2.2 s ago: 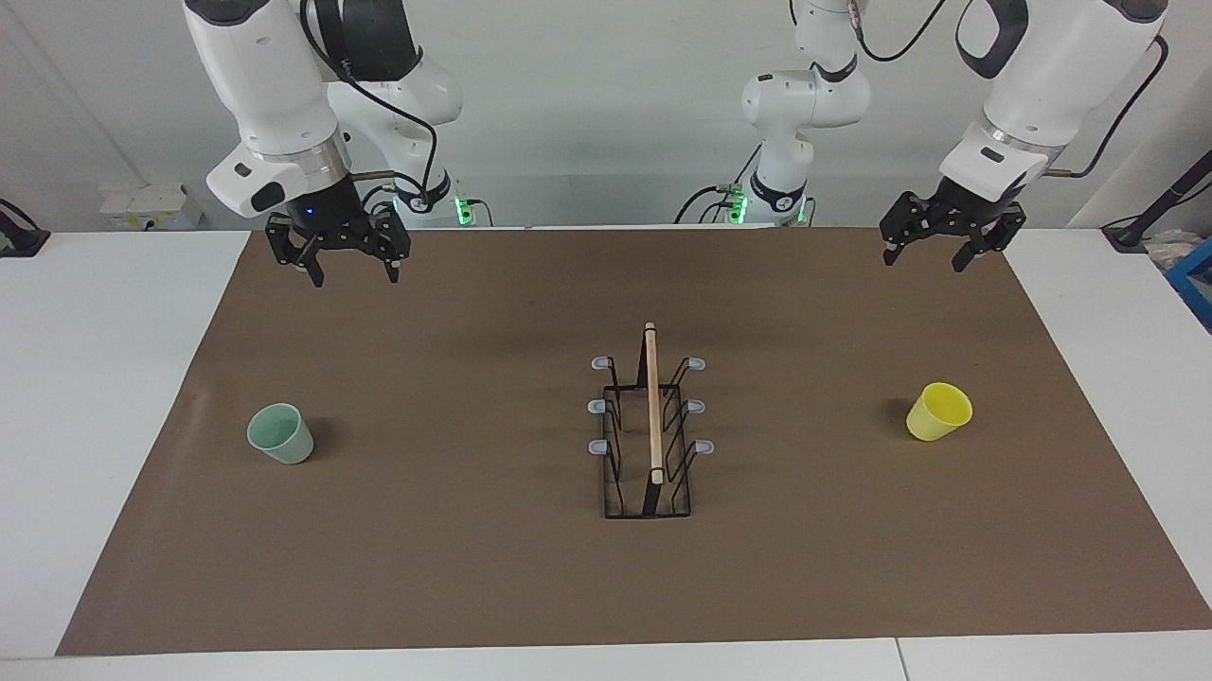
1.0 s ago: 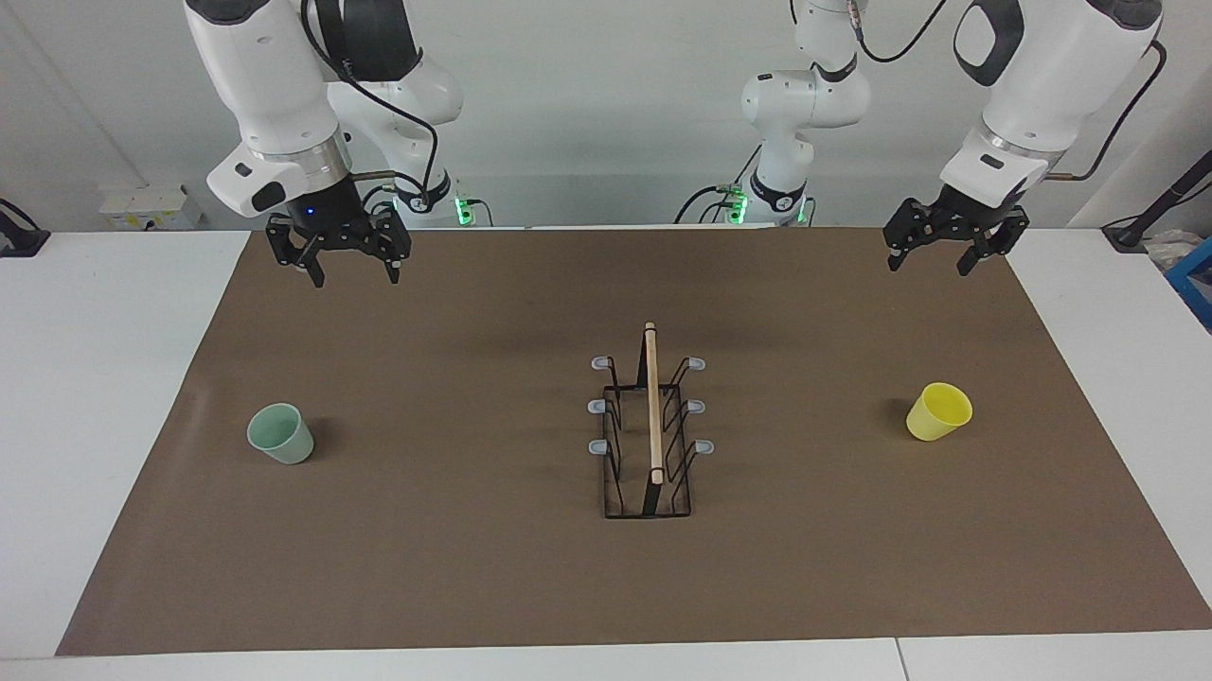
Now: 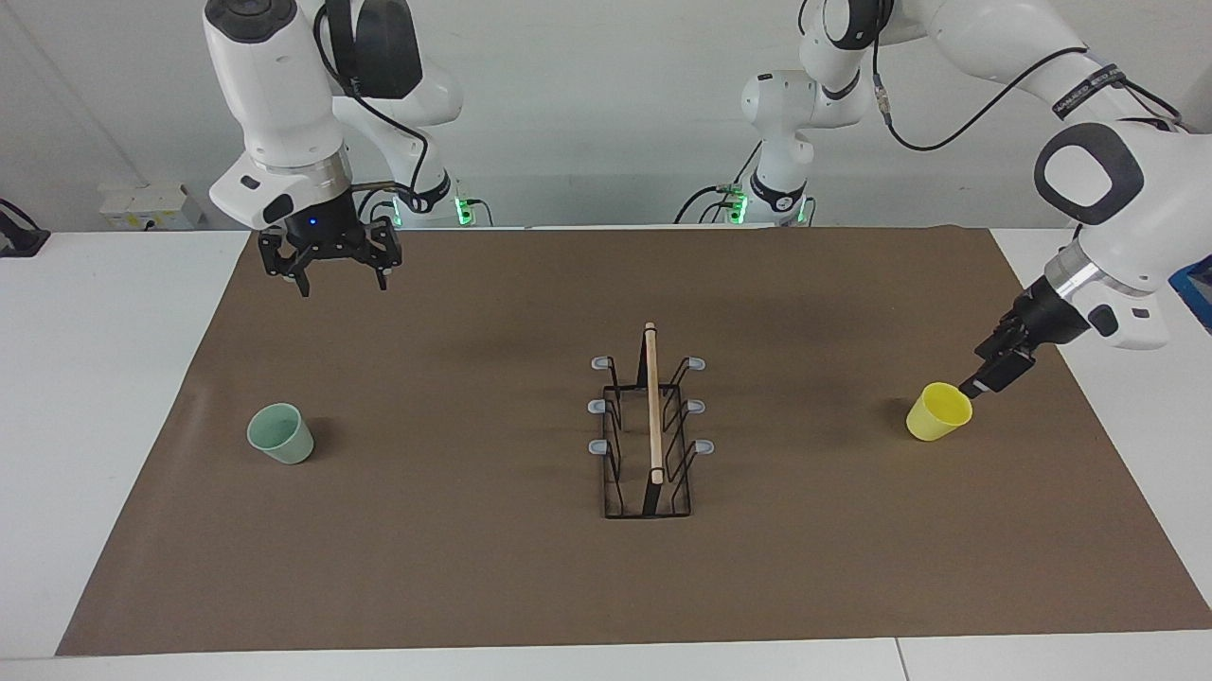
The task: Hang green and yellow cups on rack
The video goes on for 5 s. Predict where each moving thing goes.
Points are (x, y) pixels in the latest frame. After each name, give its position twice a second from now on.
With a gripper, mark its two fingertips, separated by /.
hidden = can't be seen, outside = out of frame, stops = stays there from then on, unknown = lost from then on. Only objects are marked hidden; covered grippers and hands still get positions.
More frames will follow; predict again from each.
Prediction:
yellow cup: (937, 411) (937, 411) (937, 411) (937, 411) (937, 411) (936, 412) (937, 419) (940, 426) (941, 425) (914, 406) (847, 395)
robot's left gripper: (970, 391)/(983, 356) (1003, 453)/(990, 404) (1035, 465)/(1010, 416) (1013, 453)/(982, 408) (978, 428)/(944, 384) (957, 446)/(918, 406) (947, 453)/(910, 415) (948, 459)/(920, 431) (957, 462)/(933, 431) (946, 445)/(937, 414) (870, 437)/(879, 406)
robot's right gripper: (309, 292)/(380, 286) (305, 321)/(371, 306) (320, 352)/(359, 315) (339, 386)/(351, 341) (364, 419)/(365, 374) (363, 438)/(359, 394) (325, 450)/(318, 406) (299, 450)/(294, 409) (295, 454)/(285, 415) (287, 460)/(273, 421) (281, 462)/(267, 424)

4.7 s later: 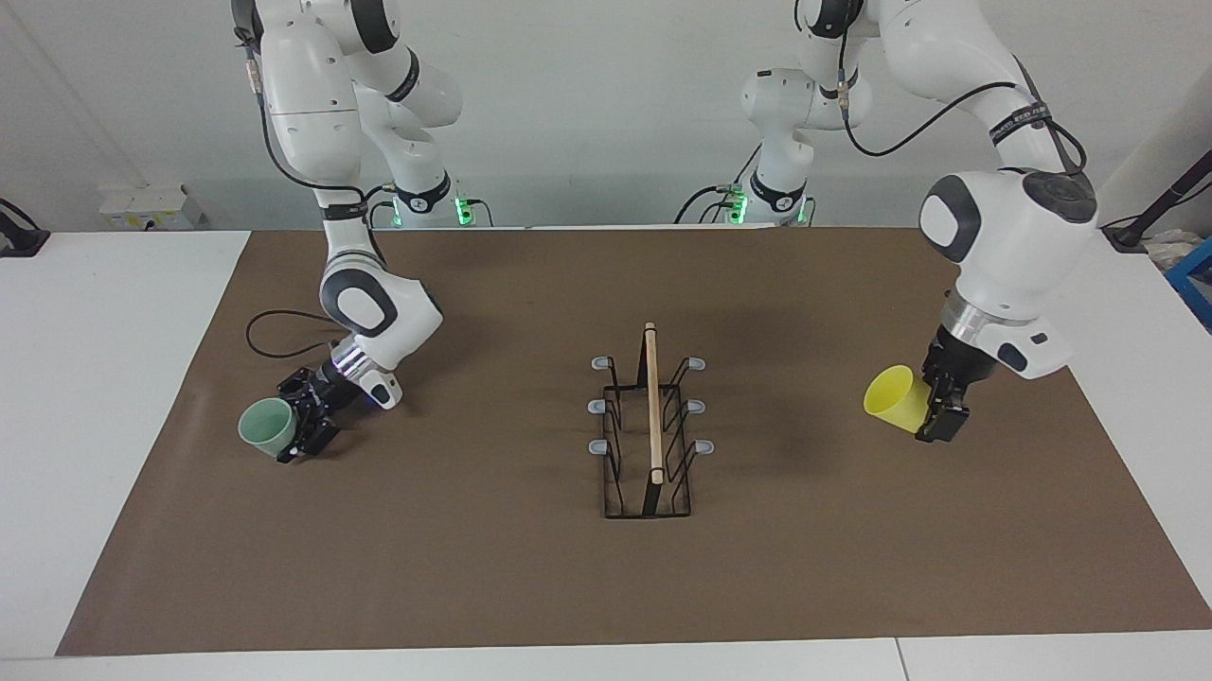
green cup: (271, 426) (271, 426) (270, 421) (303, 398) (412, 351) (445, 319) (497, 311) (506, 300) (508, 283) (507, 271) (530, 281)
yellow cup: (900, 399) (817, 393) (750, 366) (714, 352) (693, 351) (689, 380) stops
robot's left gripper: (925, 439)/(923, 408) (836, 429)/(848, 399) (768, 394)/(787, 370) (728, 379)/(751, 358) (703, 369)/(728, 349) (687, 364)/(724, 335) (740, 378)/(789, 351) (831, 365)/(888, 354) (891, 304)/(957, 305) (905, 281)/(972, 284) (905, 279)/(972, 283)
robot's right gripper: (280, 461)/(267, 423) (278, 462)/(265, 428) (274, 456)/(268, 429) (314, 433)/(321, 406) (416, 378)/(433, 351) (441, 347)/(464, 317) (500, 344)/(521, 308) (521, 332)/(534, 292) (522, 312)/(534, 273) (524, 293)/(538, 253) (548, 302)/(564, 263)

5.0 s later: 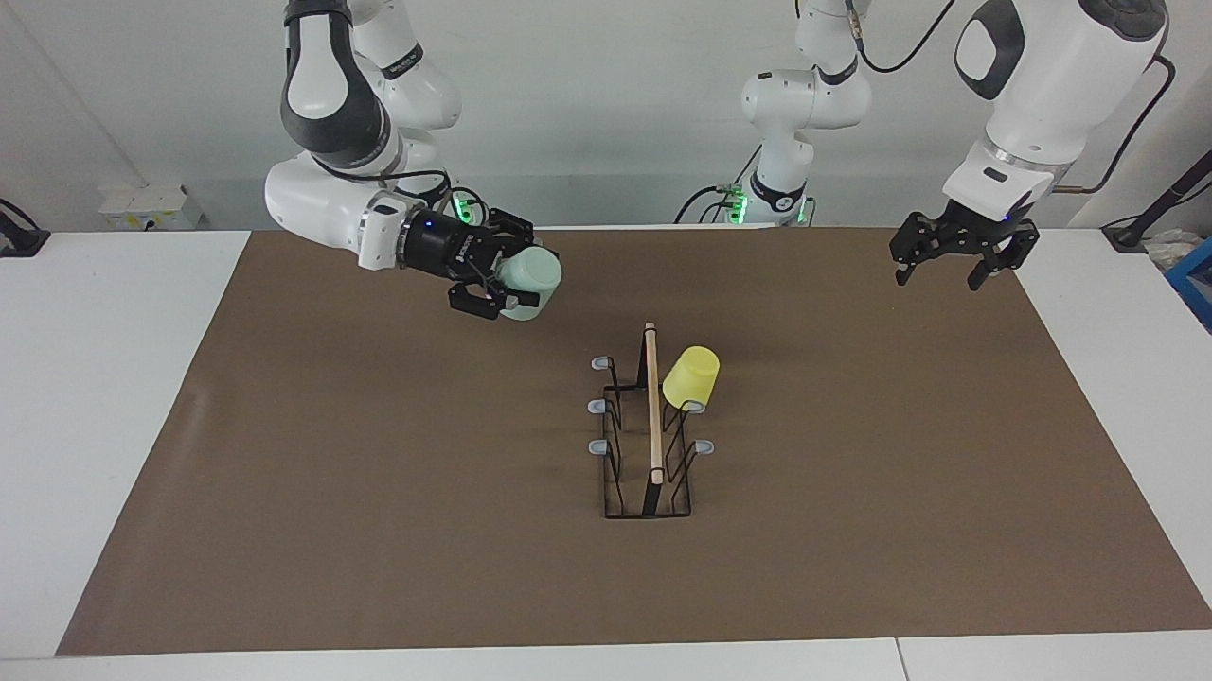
green cup: (528, 280) (558, 300) (586, 317) (609, 336) (615, 351) (614, 352) (610, 352) (609, 366) (607, 376) stops
robot's right gripper: (545, 302)/(561, 263) (581, 318)/(597, 280) (598, 335)/(615, 298) (624, 354)/(640, 318) (629, 368)/(644, 334) (628, 369)/(641, 335) (623, 368)/(636, 335) (614, 373)/(633, 326) (605, 372)/(628, 325) (579, 359)/(598, 309) (508, 356)/(520, 303)

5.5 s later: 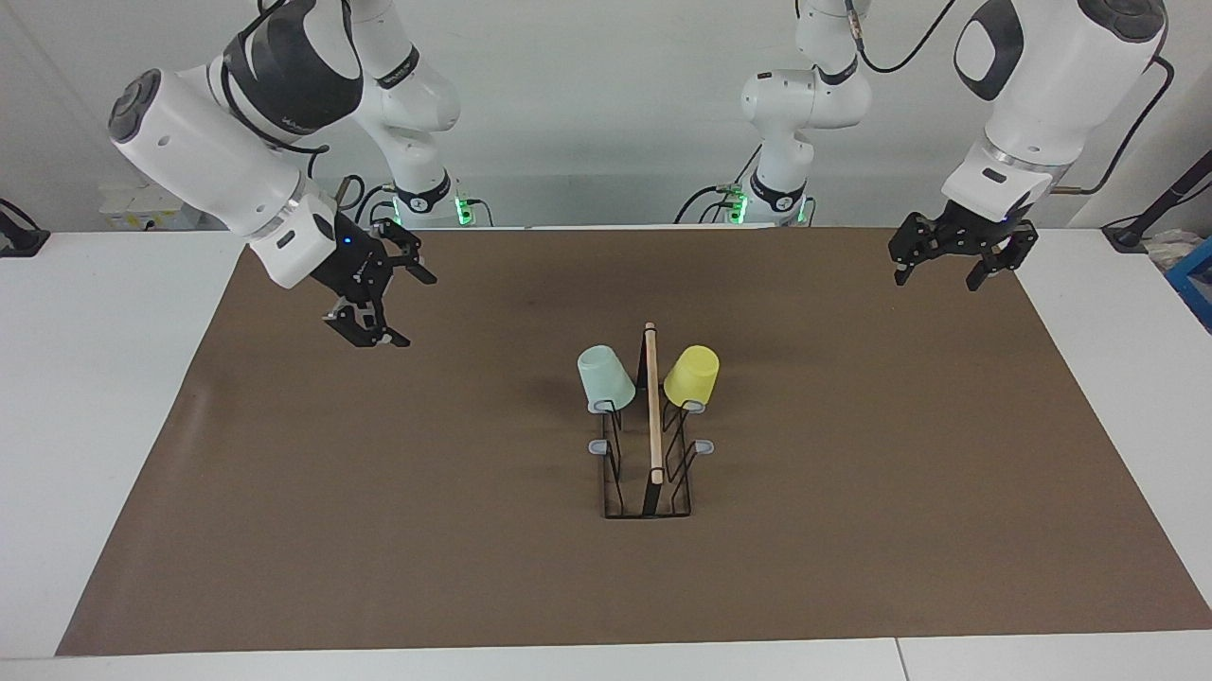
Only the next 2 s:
robot's right gripper: (405, 343)/(430, 286) (353, 344)/(390, 291) (344, 319)/(396, 279) (322, 318)/(377, 283) (295, 319)/(354, 288)

